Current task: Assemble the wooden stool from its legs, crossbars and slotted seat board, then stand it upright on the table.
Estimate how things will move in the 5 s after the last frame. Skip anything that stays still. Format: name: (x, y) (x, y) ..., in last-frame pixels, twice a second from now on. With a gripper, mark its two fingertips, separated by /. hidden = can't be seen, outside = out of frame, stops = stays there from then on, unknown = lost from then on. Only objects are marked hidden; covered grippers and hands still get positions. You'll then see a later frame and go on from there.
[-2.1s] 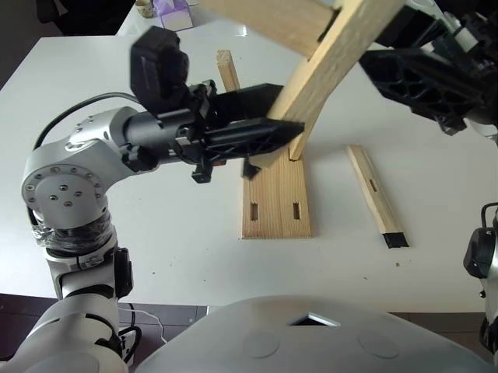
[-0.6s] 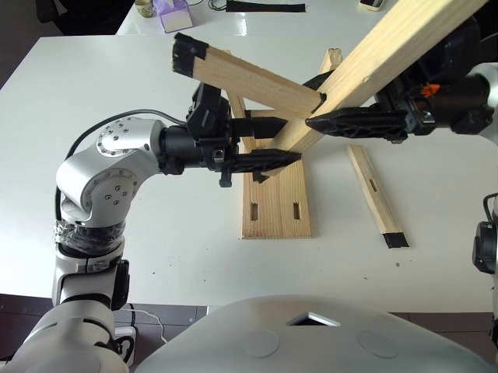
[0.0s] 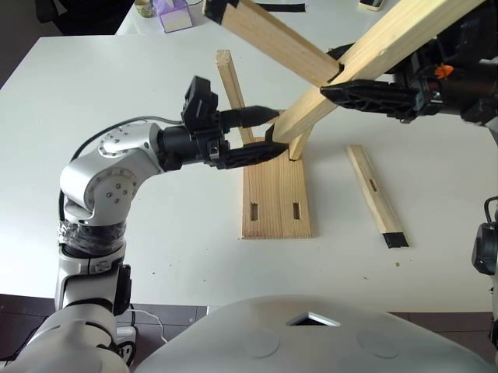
slotted wooden seat board: (276, 187) (276, 187) (276, 187) (276, 187) (276, 187) (276, 187) (278, 189) (276, 188) (272, 176) (271, 164) (270, 157)
wooden stool leg: (237, 105) (237, 105) (237, 105) (237, 105) (237, 105) (237, 105) (241, 106) (237, 106) (238, 95) (237, 83) (236, 75)
wooden stool leg: (317, 103) (317, 103) (317, 103) (317, 103) (317, 103) (317, 103) (320, 105) (316, 104) (314, 95) (310, 83) (307, 75)
short wooden crossbar: (276, 117) (276, 117) (276, 117) (276, 117) (276, 117) (276, 117) (279, 117) (275, 117) (275, 106) (273, 94) (272, 87)
wooden stool leg: (370, 56) (360, 116) (351, 167) (345, 177) (343, 185) (345, 188) (342, 190) (336, 190) (324, 176) (322, 157) (320, 145)
short wooden crossbar: (272, 37) (279, 109) (284, 169) (281, 178) (280, 187) (281, 191) (280, 194) (277, 196) (269, 180) (270, 162) (270, 152)
left gripper: (289, 146)/(279, 113) (260, 160)/(250, 132) (237, 171)/(225, 146) (236, 167)/(225, 142) (236, 164)/(225, 140) (237, 163)/(225, 139) (236, 161)/(224, 137) (237, 158)/(225, 135) (239, 155)/(226, 132) (232, 152)/(218, 131) (216, 154)/(200, 135)
right gripper: (320, 90)/(323, 54) (319, 145)/(320, 115) (317, 191)/(317, 165) (312, 199)/(312, 173) (311, 206)/(311, 179) (313, 209)/(312, 182) (312, 211)/(310, 185) (309, 211)/(306, 186) (299, 197)/(298, 173) (322, 196)/(327, 164) (347, 197)/(362, 169)

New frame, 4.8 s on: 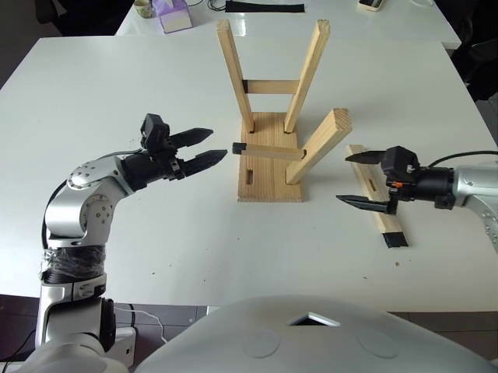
wooden stool leg: (377, 195) (377, 195) (379, 190) (383, 183) (366, 119) (345, 41) (288, 68) (275, 79) (268, 84) (228, 50) (180, 46)
left gripper: (228, 151)/(213, 131) (199, 160)/(180, 142) (156, 135)/(132, 126) (106, 89)/(75, 90) (186, 73)/(160, 62) (298, 65)/(279, 36) (310, 71)/(293, 34) (316, 90)/(304, 52) (315, 101)/(307, 62) (309, 98)/(302, 58) outside
right gripper: (336, 196)/(345, 159) (363, 198)/(388, 184) (376, 199)/(403, 193) (379, 198)/(400, 192) (372, 152)/(388, 133) (363, 95)/(373, 59) (357, 138)/(360, 98) (352, 152)/(353, 111) (359, 157)/(352, 113) (396, 122)/(384, 88) (413, 101)/(414, 83)

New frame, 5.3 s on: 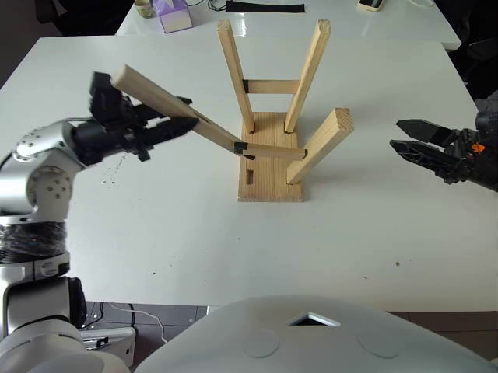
slotted wooden seat board: (270, 157) (270, 157) (271, 157) (272, 157) (271, 158) (271, 159) (271, 160) (275, 159) (284, 157) (293, 154) (298, 152)
wooden stool leg: (236, 75) (236, 75) (237, 75) (237, 75) (236, 76) (235, 77) (235, 78) (237, 78) (244, 78) (252, 78) (257, 76)
wooden stool leg: (307, 75) (307, 75) (309, 75) (309, 75) (308, 76) (307, 76) (307, 77) (309, 76) (315, 74) (322, 71) (326, 69)
short wooden crossbar: (272, 87) (272, 87) (273, 87) (273, 87) (272, 87) (270, 88) (270, 89) (273, 89) (280, 87) (287, 85) (291, 83)
wooden stool leg: (320, 145) (320, 145) (324, 145) (324, 145) (324, 145) (323, 146) (323, 147) (329, 146) (341, 141) (353, 136) (360, 131)
short wooden crossbar: (270, 152) (270, 152) (272, 152) (273, 152) (273, 152) (272, 153) (272, 154) (277, 154) (289, 152) (302, 150) (309, 146)
wooden stool leg: (182, 114) (196, 136) (204, 137) (206, 138) (209, 142) (212, 146) (219, 146) (229, 145) (243, 145) (258, 145) (266, 142)
left gripper: (199, 120)/(192, 101) (212, 145)/(208, 124) (221, 149)/(219, 127) (223, 151)/(220, 128) (224, 156)/(223, 133) (227, 162)/(228, 139) (234, 162)/(235, 140) (244, 161)/(244, 140) (258, 160)/(256, 139) (272, 159)/(269, 138) (280, 156)/(277, 135)
right gripper: (390, 142)/(396, 123) (377, 144)/(382, 124) (369, 150)/(374, 128) (365, 155)/(370, 134) (363, 159)/(368, 137) (362, 161)/(367, 138) (357, 166)/(363, 141) (345, 163)/(352, 139) (320, 149)/(331, 128) (296, 135)/(310, 116) (280, 126)/(297, 109)

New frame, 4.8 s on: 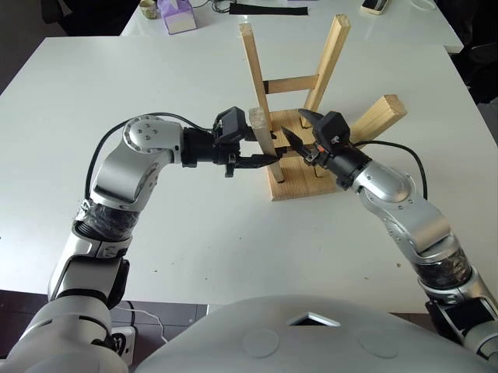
slotted wooden seat board: (298, 153) (299, 147) (293, 145) (292, 145) (290, 145) (284, 154) (281, 164) (281, 166) (284, 168) (289, 172) (289, 176)
wooden stool leg: (256, 78) (258, 72) (252, 70) (250, 70) (246, 71) (230, 84) (221, 102) (219, 106) (226, 116) (233, 130) (234, 143)
wooden stool leg: (325, 70) (326, 64) (320, 62) (318, 61) (313, 61) (296, 66) (283, 74) (280, 75) (277, 80) (273, 85) (266, 92)
short wooden crossbar: (291, 84) (292, 78) (286, 76) (284, 75) (279, 76) (266, 86) (256, 99) (254, 101) (256, 108) (259, 116) (256, 125)
wooden stool leg: (360, 133) (361, 127) (350, 125) (349, 124) (347, 123) (348, 124) (353, 126) (353, 126) (358, 121) (363, 114) (362, 113)
short wooden crossbar: (309, 148) (311, 142) (303, 139) (302, 139) (301, 139) (307, 146) (318, 152) (320, 153) (330, 151) (342, 147) (346, 148)
wooden stool leg: (266, 145) (268, 138) (260, 136) (261, 135) (260, 136) (271, 151) (288, 166) (291, 169) (313, 169) (339, 171) (352, 174)
left gripper: (280, 159)/(276, 138) (281, 151)/(277, 130) (273, 149)/(269, 128) (273, 148)/(269, 128) (274, 150)/(269, 129) (292, 171)/(284, 141) (277, 186)/(268, 154) (207, 154)/(192, 138) (207, 153)/(193, 139) (227, 163)/(216, 146) (233, 174)/(223, 155)
right gripper: (281, 127)/(298, 110) outside (360, 79)/(410, 62) (383, 84)/(442, 65) (379, 89)/(440, 67) (347, 98)/(399, 74) (358, 125)/(402, 100) (353, 163)/(383, 138) (348, 176)/(373, 147) (344, 181)/(368, 149) (342, 190)/(366, 157)

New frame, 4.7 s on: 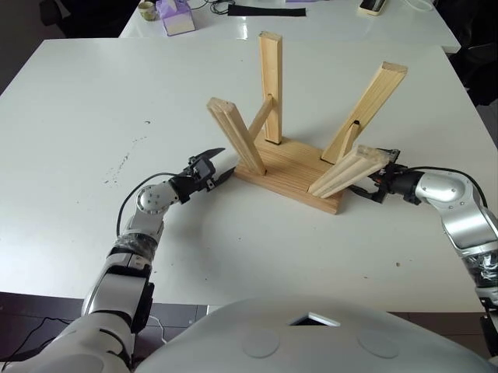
slotted wooden seat board: (290, 173) (289, 178) (287, 182) (286, 186) (283, 186) (281, 188) (276, 203) (271, 218) (272, 224) (272, 223) (278, 218)
wooden stool leg: (237, 135) (233, 148) (229, 161) (225, 174) (225, 141) (225, 117) (224, 131) (223, 145) (223, 150) (224, 149) (229, 144)
wooden stool leg: (272, 87) (262, 95) (253, 102) (244, 110) (244, 109) (243, 113) (237, 136) (232, 159) (233, 163) (234, 163) (237, 161)
short wooden crossbar: (260, 120) (254, 129) (248, 138) (243, 148) (241, 130) (240, 121) (237, 143) (233, 166) (234, 170) (235, 170) (239, 167)
wooden stool leg: (365, 112) (359, 113) (354, 115) (348, 117) (337, 114) (328, 116) (320, 139) (313, 162) (314, 166) (315, 166) (320, 167)
short wooden crossbar: (347, 146) (344, 150) (342, 153) (339, 157) (335, 137) (329, 125) (321, 146) (313, 168) (314, 173) (315, 172) (321, 170)
wooden stool leg: (350, 171) (353, 176) (355, 180) (358, 185) (355, 149) (349, 123) (336, 135) (322, 148) (324, 153) (325, 153) (331, 149)
left gripper: (235, 167)/(226, 148) (231, 179)/(222, 160) (227, 191)/(218, 171) (223, 204)/(215, 182) (218, 198)/(209, 176) (212, 196)/(202, 173) (200, 205)/(195, 180) (188, 214)/(187, 188) (194, 239)/(193, 215) (214, 238)/(211, 216) (223, 231)/(219, 217)
right gripper: (342, 183)/(366, 149) (342, 195)/(366, 162) (342, 206)/(366, 176) (342, 218)/(366, 189) (346, 210)/(367, 177) (350, 205)/(369, 169) (352, 212)/(368, 172) (354, 219)/(368, 176) (355, 238)/(367, 199) (331, 256)/(341, 222) (325, 247)/(338, 224)

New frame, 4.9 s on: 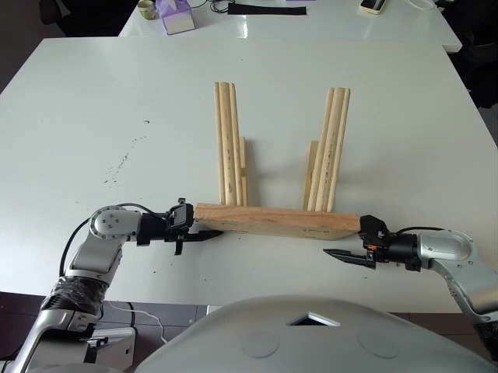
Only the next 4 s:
slotted wooden seat board: (276, 221) (285, 206) (291, 178) (291, 130) (288, 116) (281, 124) (277, 129) (280, 127) (281, 127)
wooden stool leg: (229, 147) (230, 131) (231, 122) hidden hidden hidden hidden hidden hidden
wooden stool leg: (237, 160) (237, 167) (237, 171) hidden hidden hidden (221, 195) (225, 194) (226, 194)
wooden stool leg: (319, 166) (321, 175) (323, 180) hidden hidden hidden (326, 196) (330, 192) (330, 192)
short wooden crossbar: (320, 172) (324, 161) (327, 155) hidden hidden hidden hidden hidden hidden
wooden stool leg: (329, 152) (338, 136) (344, 127) hidden hidden hidden hidden hidden hidden
left gripper: (224, 232)/(220, 218) (221, 231)/(216, 216) (213, 229)/(208, 212) (198, 225)/(192, 203) (196, 217)/(190, 198) (203, 206)/(198, 195) (203, 193)/(198, 188) (184, 176)/(173, 172) (196, 143)/(184, 140)
right gripper: (323, 249)/(336, 225) (333, 240)/(344, 220) (352, 218)/(364, 202) (386, 180)/(401, 163) (392, 166)/(407, 151) (379, 168)/(391, 155) (376, 158)/(384, 150) (390, 151)/(399, 149) (369, 138)/(381, 134)

